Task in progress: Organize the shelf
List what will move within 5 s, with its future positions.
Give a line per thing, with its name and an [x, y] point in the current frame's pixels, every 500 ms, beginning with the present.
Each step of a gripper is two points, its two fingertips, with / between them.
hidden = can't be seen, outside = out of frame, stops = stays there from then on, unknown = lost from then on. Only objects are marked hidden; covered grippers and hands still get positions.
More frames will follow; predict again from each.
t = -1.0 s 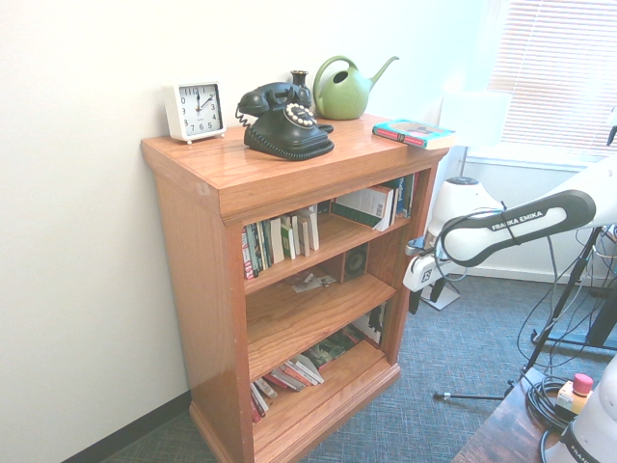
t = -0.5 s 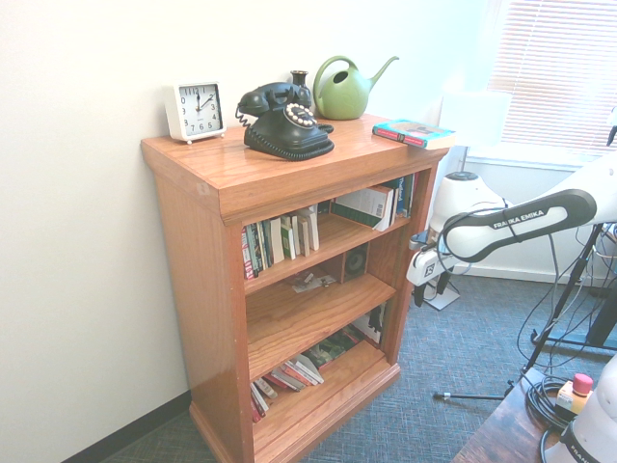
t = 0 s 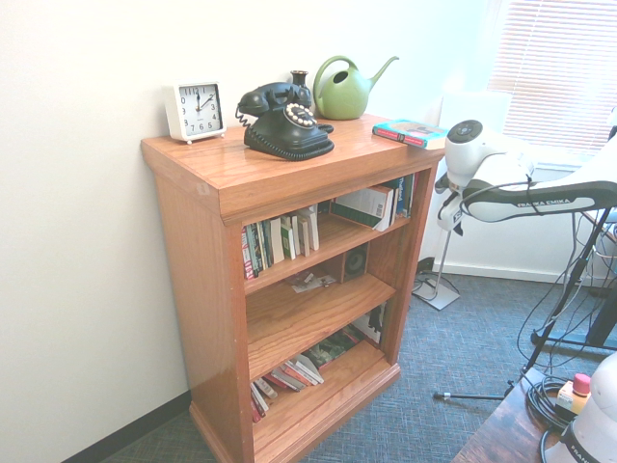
teal and red book: [414, 134] [414, 134] [414, 134] [414, 134] [414, 134] [414, 134] [414, 134] [414, 134] [414, 134] [417, 132] [435, 122]
robot gripper: [461, 234]/[472, 217] [469, 193]/[484, 163] [463, 170]/[483, 131] [451, 161]/[467, 127] [449, 159]/[464, 126] [448, 156]/[462, 125] [446, 154]/[459, 124] [447, 150]/[453, 129] [447, 145]/[451, 133] [450, 145]/[454, 133] [461, 145]/[466, 135]

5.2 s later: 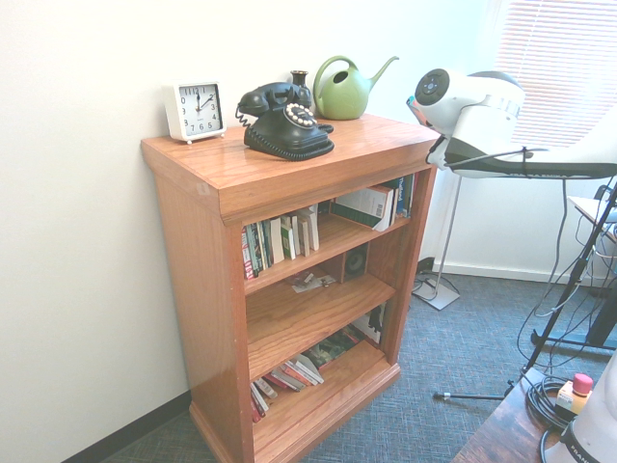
teal and red book: [442, 119] [429, 155] [416, 191] [403, 228] [392, 234] [380, 239] [367, 239] [356, 234] [348, 230] [337, 226] [331, 223]
robot gripper: [466, 146]/[471, 136] [451, 184]/[457, 175] [437, 222]/[443, 214] [422, 259]/[429, 254] [407, 267]/[414, 262] [393, 272]/[400, 267] [383, 268]/[391, 264] [378, 256]/[385, 253] [367, 247]/[375, 243] [352, 243]/[359, 239] [342, 240]/[350, 236]

